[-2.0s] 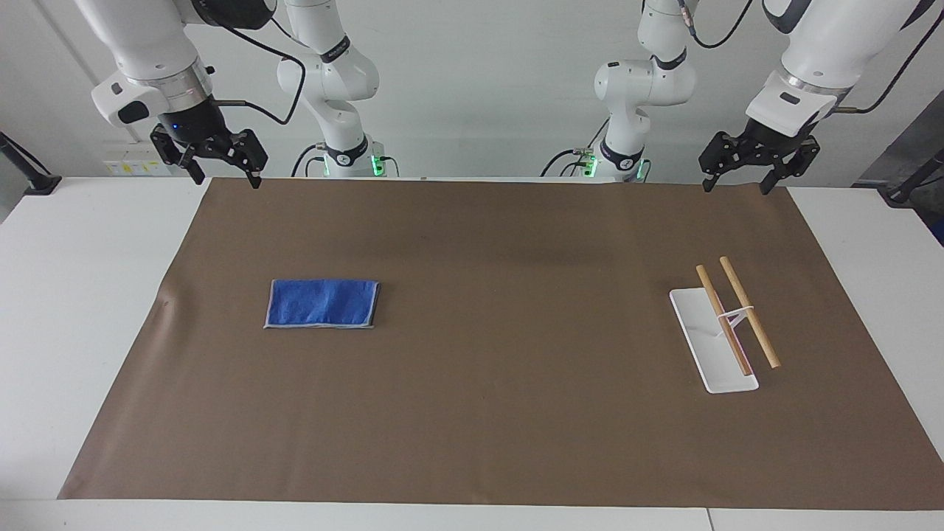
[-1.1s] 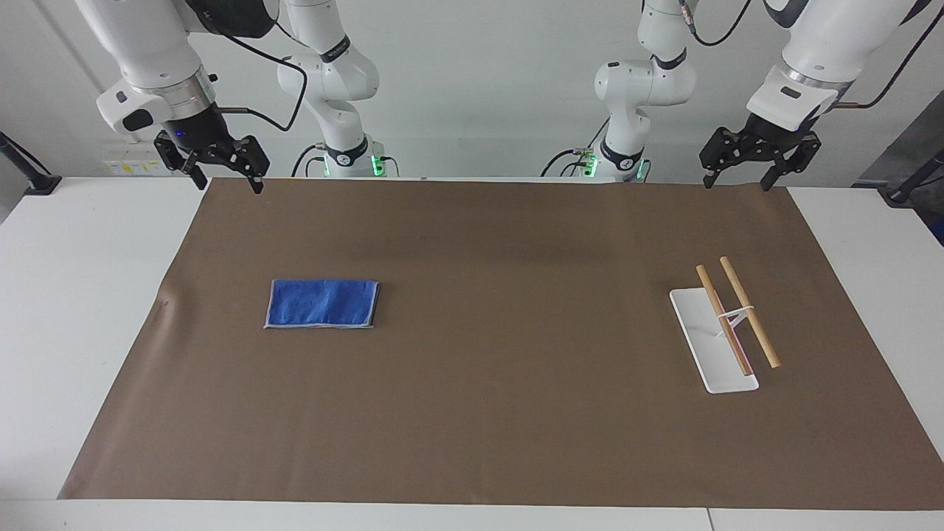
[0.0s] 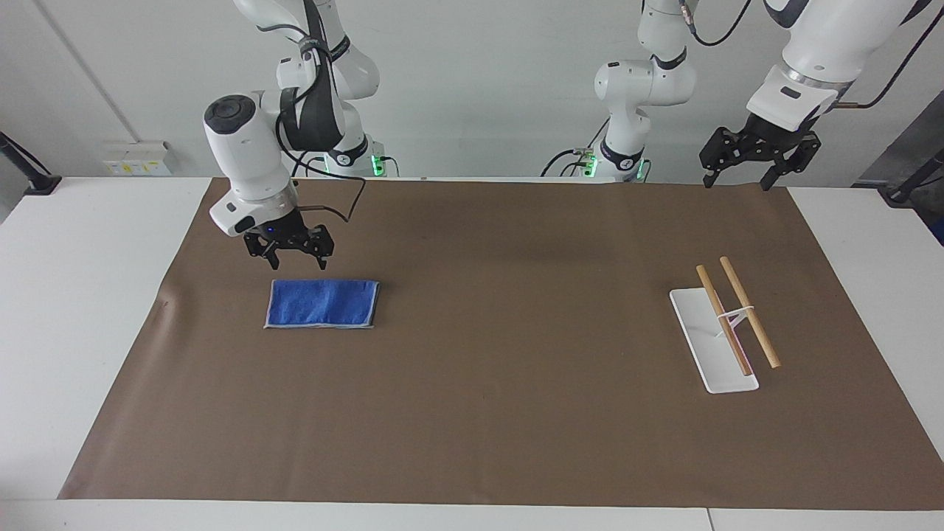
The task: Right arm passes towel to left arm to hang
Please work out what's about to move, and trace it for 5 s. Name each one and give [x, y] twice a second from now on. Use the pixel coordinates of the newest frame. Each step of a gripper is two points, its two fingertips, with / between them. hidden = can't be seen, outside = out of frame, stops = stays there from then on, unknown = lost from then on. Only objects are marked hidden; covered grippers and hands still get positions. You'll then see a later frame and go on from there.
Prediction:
blue towel: [322, 304] [322, 304] [322, 304] [322, 304] [331, 308] [361, 310] [382, 303] [462, 260] [493, 227] [495, 223] [502, 218]
robot's left gripper: [710, 184]/[764, 186] [710, 184]/[764, 186] [710, 184]/[764, 186] [710, 184]/[764, 186] [710, 184]/[764, 186] [710, 184]/[764, 186] [703, 187]/[757, 189] [623, 210]/[667, 212] [567, 220]/[592, 213] [527, 220]/[536, 206] [522, 223]/[522, 207]
robot's right gripper: [281, 273]/[324, 273] [296, 306]/[336, 305] [301, 309]/[339, 307] [306, 312]/[339, 309] [325, 313]/[328, 313] [348, 308]/[351, 308] [392, 294]/[394, 293] [450, 260]/[451, 258] [478, 229]/[479, 227] [489, 221]/[490, 219] [489, 220]/[490, 219]

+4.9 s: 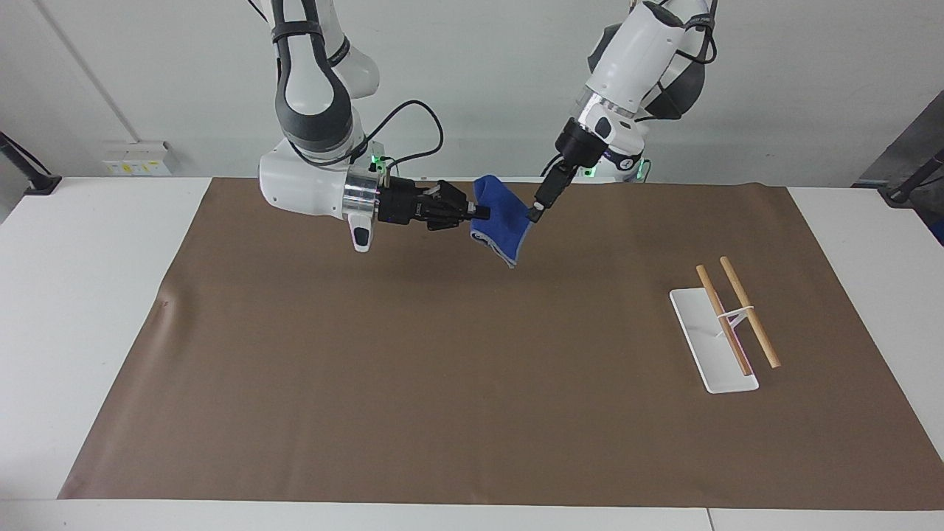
blue towel: [501, 218] [503, 218] [505, 218] [509, 222] [561, 257] [629, 282] [718, 300] [749, 308] [737, 314] [726, 319] [726, 319]
robot's left gripper: [521, 222]/[522, 206] [519, 228]/[518, 219] [521, 227]/[521, 226] [537, 236]/[537, 235] [593, 258]/[593, 258] [701, 283]/[700, 283] [786, 290]/[785, 290] [811, 294]/[809, 293] [832, 298]/[790, 286] [860, 289]/[812, 273] [796, 292]/[779, 271]
robot's right gripper: [489, 220]/[490, 219] [489, 220]/[490, 219] [489, 220]/[490, 219] [486, 225]/[490, 218] [421, 253]/[448, 230] [332, 284]/[375, 271] [284, 264]/[334, 261] [240, 226]/[294, 227] [205, 208]/[257, 214] stops

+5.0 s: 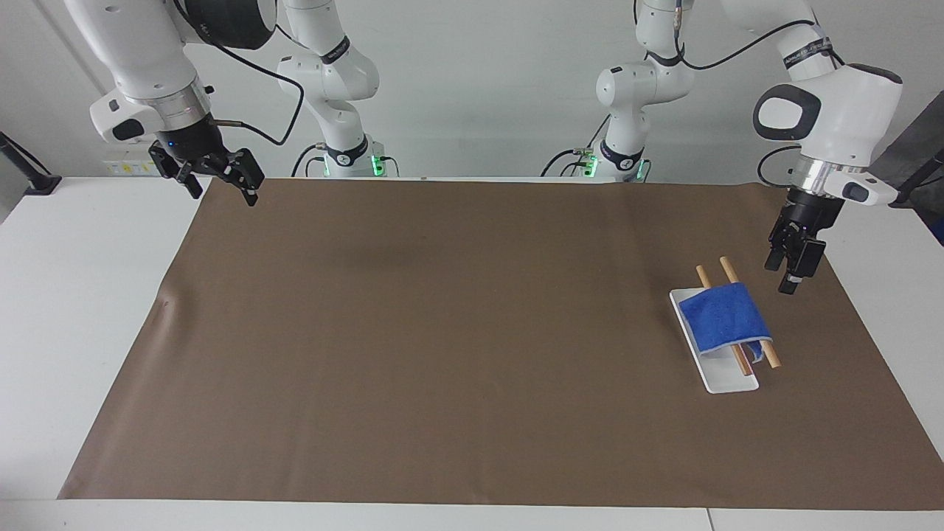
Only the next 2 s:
robot's left gripper: [790, 291]/[775, 270] [702, 271]/[722, 254] [692, 238]/[737, 237] [716, 211]/[775, 214] [716, 191]/[772, 196]

